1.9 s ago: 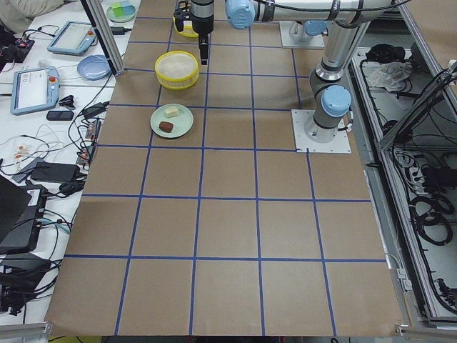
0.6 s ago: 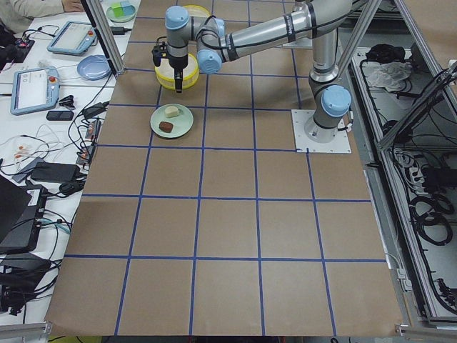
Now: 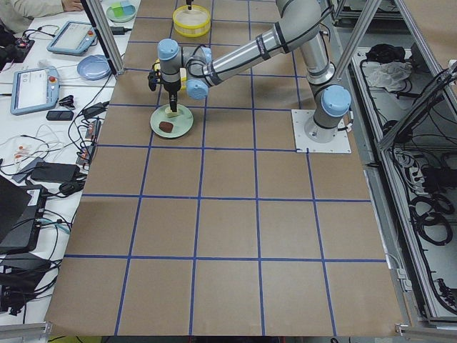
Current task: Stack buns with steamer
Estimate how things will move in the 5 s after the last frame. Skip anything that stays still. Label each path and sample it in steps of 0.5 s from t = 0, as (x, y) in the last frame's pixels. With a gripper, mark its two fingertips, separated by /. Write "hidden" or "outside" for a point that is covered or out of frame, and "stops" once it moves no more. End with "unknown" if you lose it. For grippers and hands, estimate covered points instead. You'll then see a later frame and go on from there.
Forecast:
pale cream bun: (172, 111) (169, 105) (165, 99) (164, 92) (170, 85) (176, 78) (180, 74) (180, 74) hidden hidden hidden
yellow steamer tier: (191, 21) (192, 18) (192, 16) (192, 13) (191, 12) (190, 11) (189, 12) (189, 21) (187, 36) (185, 49) (185, 42)
robot's left gripper: (175, 111)/(175, 98) (175, 116)/(175, 110) (171, 111)/(171, 110) (166, 85)/(166, 84) (173, 62)/(173, 61) (181, 67)/(180, 65) (178, 71)/(177, 57) (170, 85)/(170, 69) (168, 112)/(172, 98) (165, 127)/(170, 113) (167, 132)/(171, 123)
robot's right gripper: (191, 11)/(193, 3) (192, 15)/(194, 9) (196, 13)/(196, 12) (196, 3)/(197, 2) outside (195, 0)/outside (194, 4)/(194, 3) (193, 13)/(194, 12) (194, 30)/(194, 29) (193, 42)/(194, 41) (192, 34)/(193, 33)

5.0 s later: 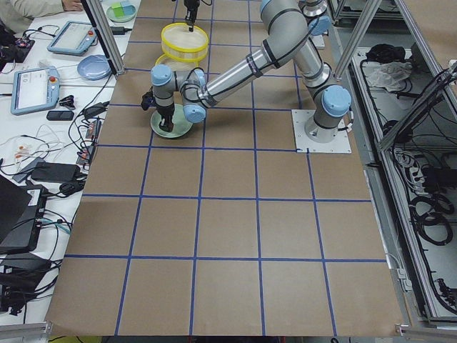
brown bun: (166, 126) (163, 120) (164, 110) (167, 98) (171, 86) (172, 84) (173, 84) (174, 84) (174, 84) (174, 75) (174, 62)
yellow steamer tier: (185, 42) (179, 45) (176, 49) (176, 53) (176, 57) (176, 59) stops
robot's left gripper: (167, 132)/(171, 123) (165, 126)/(165, 123) (164, 109)/(165, 107) (170, 90)/(170, 88) (174, 87)/(174, 85) (175, 87)/(175, 85) (176, 87)/(176, 85) (177, 87)/(177, 85) (177, 87)/(177, 85) (177, 87)/(177, 85) (176, 79)/(175, 77)
robot's right gripper: (192, 34)/(193, 33) (189, 36)/(190, 35) (183, 44)/(183, 43) (185, 47)/(186, 46) (186, 48)/(186, 47) (186, 48)/(187, 48) (186, 49)/(187, 49) (186, 50)/(187, 50) (183, 52)/(187, 48) (179, 45)/(186, 39) (185, 18)/(192, 12)

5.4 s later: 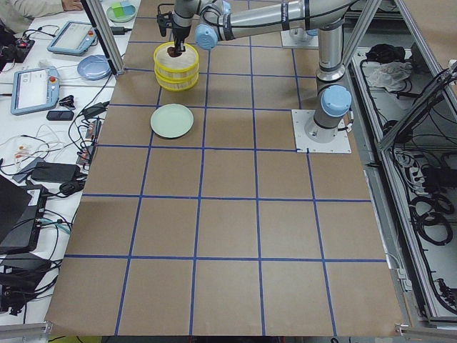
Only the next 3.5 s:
robot's left gripper: (177, 54)/(177, 53) (179, 54)/(178, 52) (179, 61)/(177, 50) (178, 59)/(175, 43) (185, 64)/(185, 49) (210, 61)/(211, 47) (215, 61)/(216, 47) (216, 61)/(217, 47)

